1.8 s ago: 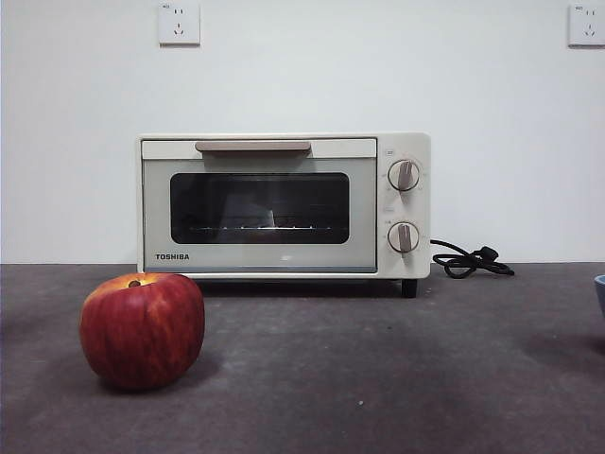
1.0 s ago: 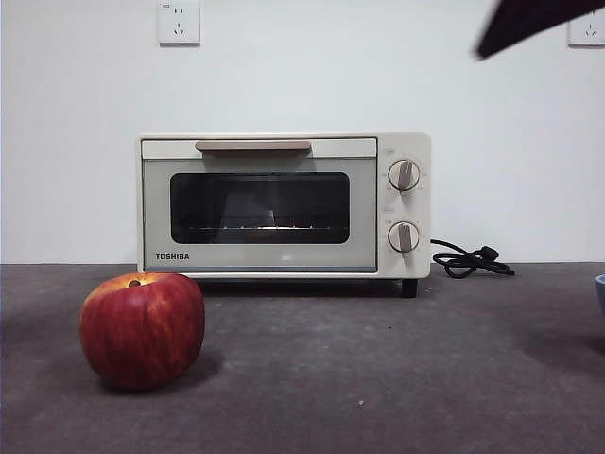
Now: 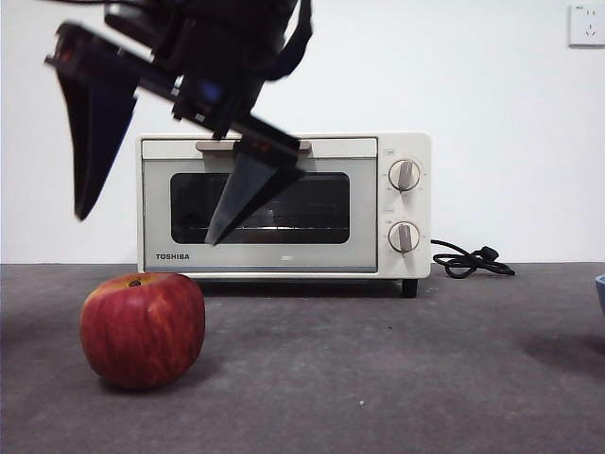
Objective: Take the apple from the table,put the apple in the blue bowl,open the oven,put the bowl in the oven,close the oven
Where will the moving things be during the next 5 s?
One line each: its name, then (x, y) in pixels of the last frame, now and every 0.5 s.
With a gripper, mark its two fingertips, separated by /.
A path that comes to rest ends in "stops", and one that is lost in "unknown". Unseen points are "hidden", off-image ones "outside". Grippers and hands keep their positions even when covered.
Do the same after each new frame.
red apple: (143, 331) (143, 330) (180, 252) (392, 129) (552, 36) hidden hidden hidden hidden hidden hidden
oven door with glass window: (259, 205) (259, 205) (259, 205) (259, 205) (259, 205) (259, 205) (259, 205) (259, 205) (258, 205) (252, 215) (251, 219)
left gripper: outside outside outside outside (93, 53)/(98, 47) (181, 76)/(185, 70) (223, 110)/(227, 105) (227, 140)/(230, 136) (223, 144)/(227, 140) (209, 178)/(216, 173) (208, 185)/(214, 181)
right gripper: (81, 219)/(210, 243) (60, 354)/(197, 347) (111, 269)/(228, 269) (334, 148)/(438, 143) (528, 110)/(598, 102) (603, 270)/(603, 265) outside outside outside outside outside

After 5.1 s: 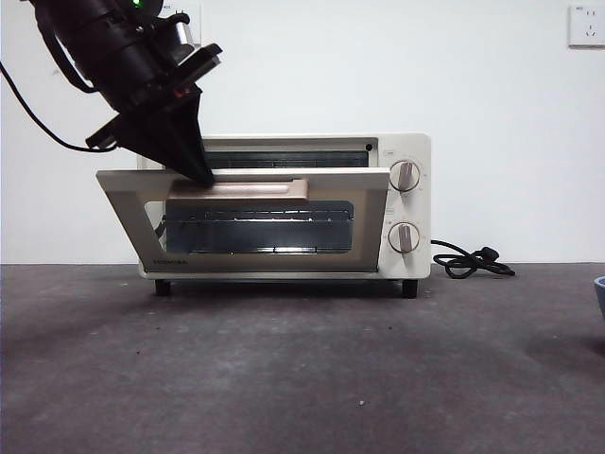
red apple: hidden hidden hidden hidden hidden hidden (601, 257) (429, 129) (297, 164) (305, 186) (306, 187)
blue bowl: (601, 295) (601, 295) (601, 295) (601, 295) (601, 295) (601, 295) (592, 286) (435, 147) (298, 180) (303, 199) (301, 199)
oven door with glass window: (251, 219) (246, 244) (244, 267) (243, 280) stops
left gripper: (208, 185)/(215, 181) (199, 250)/(206, 245) (197, 258)/(204, 253) (192, 243)/(199, 238) (163, 141)/(173, 136) (90, 14)/(103, 10) outside outside outside outside outside
right gripper: outside outside outside outside outside outside outside (488, 148)/(492, 152) (347, 182)/(351, 185) (348, 198)/(353, 202) (343, 199)/(350, 203)

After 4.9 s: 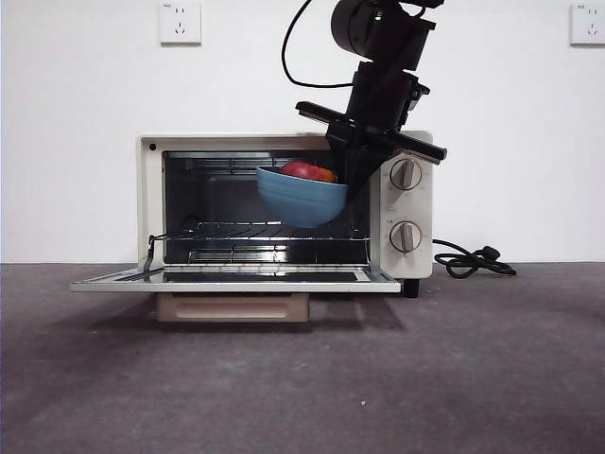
red apple: (306, 185) (306, 195) (302, 197) stops
left gripper: outside outside outside outside outside outside (39, 179)/(47, 171) (40, 276)/(48, 268) (57, 309)/(63, 302) (66, 311)/(72, 304) (71, 305)/(76, 299)
right gripper: (342, 198)/(348, 201) (344, 202)/(357, 208) (340, 200)/(363, 206) (339, 145)/(368, 151) (340, 96)/(371, 100) outside outside outside outside outside outside

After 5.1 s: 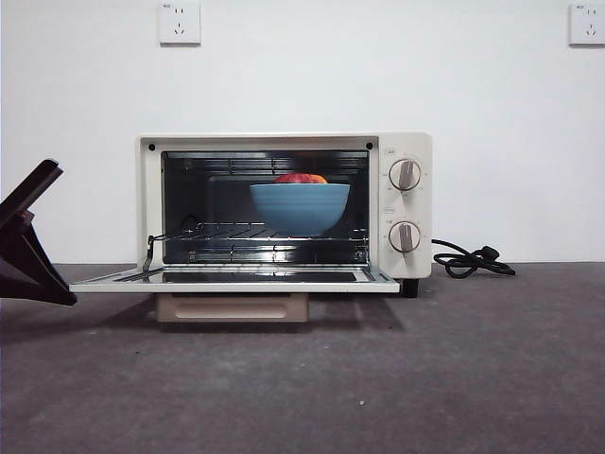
oven door with glass window: (243, 282) (243, 278) (246, 257) (254, 224) (259, 205) stops
left gripper: (72, 305)/(77, 299) (78, 301)/(83, 295) (99, 263)/(103, 258) (127, 190)/(130, 186) (146, 141)/(148, 138) (147, 121)/(150, 118) (117, 78)/(121, 72) outside outside outside outside

